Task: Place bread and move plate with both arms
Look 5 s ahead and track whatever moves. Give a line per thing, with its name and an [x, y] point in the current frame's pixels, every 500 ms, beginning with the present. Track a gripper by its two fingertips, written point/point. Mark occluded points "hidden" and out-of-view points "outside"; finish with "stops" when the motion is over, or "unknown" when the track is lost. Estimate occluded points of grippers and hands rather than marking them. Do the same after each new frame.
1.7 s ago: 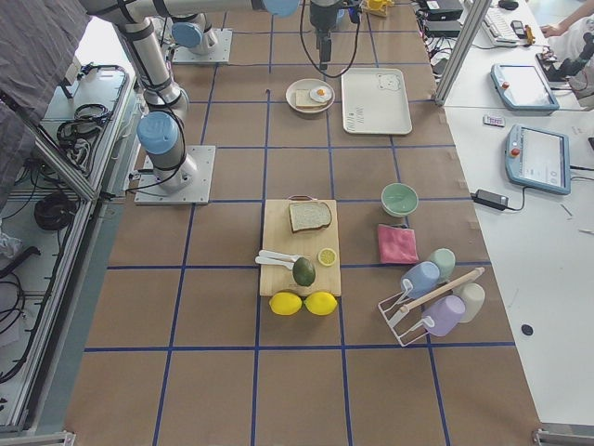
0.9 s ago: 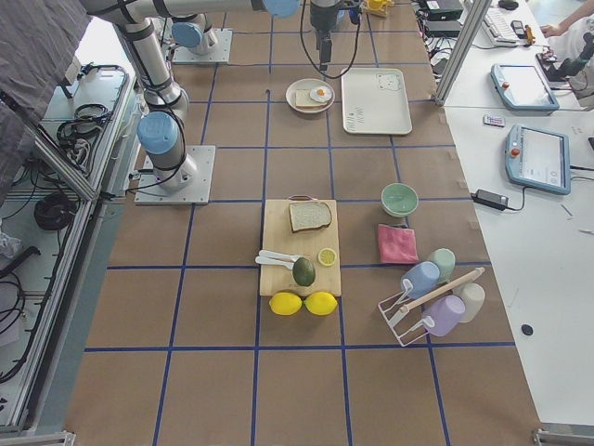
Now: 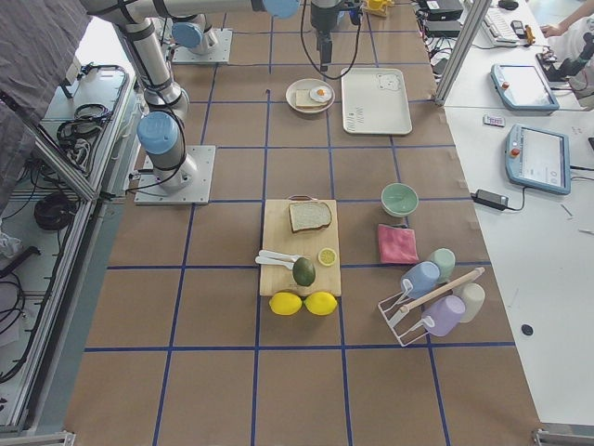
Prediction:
loose slice of bread: [310, 216] [310, 216] [310, 216] [310, 216] [310, 216] [310, 216] [310, 216] [310, 216] [309, 216] [309, 216] [319, 188]
robot's right gripper: [321, 51]/[324, 70] [321, 51]/[324, 71] [322, 51]/[325, 71] [331, 76]/[332, 97] [337, 145]/[340, 169] [332, 197]/[336, 221] [320, 210]/[322, 232] [311, 215]/[312, 234] [307, 224]/[308, 230] [306, 223]/[307, 226] [310, 199]/[311, 202]

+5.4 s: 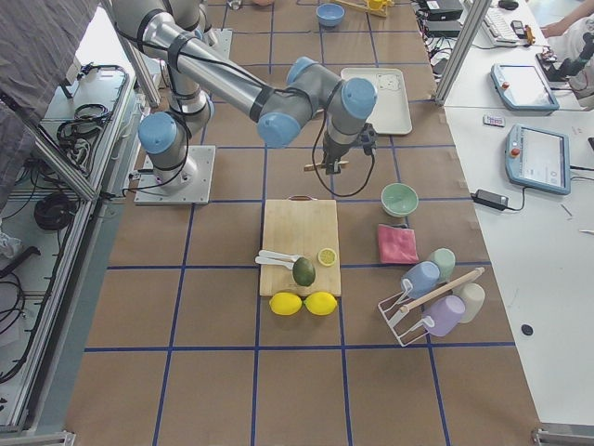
loose slice of bread: [326, 166] [330, 104] [324, 92] [317, 91] [311, 89] stops
robot's left gripper: outside outside outside outside outside outside [314, 10]/[317, 18] [308, 44]/[311, 52] [307, 62]/[311, 69] [306, 71]/[309, 77] [306, 76]/[308, 81]
robot's right gripper: [325, 164]/[325, 167] [331, 100]/[331, 103] [317, 76]/[318, 78] [311, 84]/[312, 87] [310, 86]/[311, 89] [319, 80]/[323, 90] [338, 57]/[347, 77] [335, 37]/[343, 56] [319, 38]/[327, 57] [315, 43]/[323, 61] [316, 47]/[321, 65]

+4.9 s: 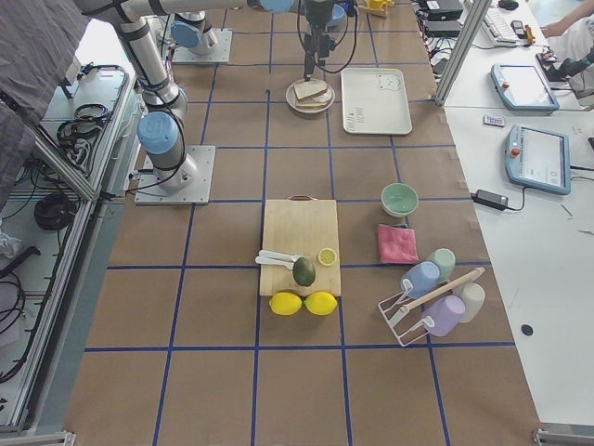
loose slice of bread: [311, 89] [318, 82] [325, 76] [338, 72] [360, 74] [364, 82] [366, 88] stops
round cream plate with bread and egg: [310, 96] [317, 89] [324, 82] [337, 79] [360, 82] [363, 88] [365, 94] stops
robot's left gripper: [306, 76]/[308, 81] [308, 78]/[308, 79] [315, 71]/[315, 72] [337, 62]/[337, 63] [356, 69]/[357, 69] [358, 79]/[358, 79] [357, 71]/[360, 74] [340, 42]/[345, 48] [313, 4]/[316, 12] outside outside

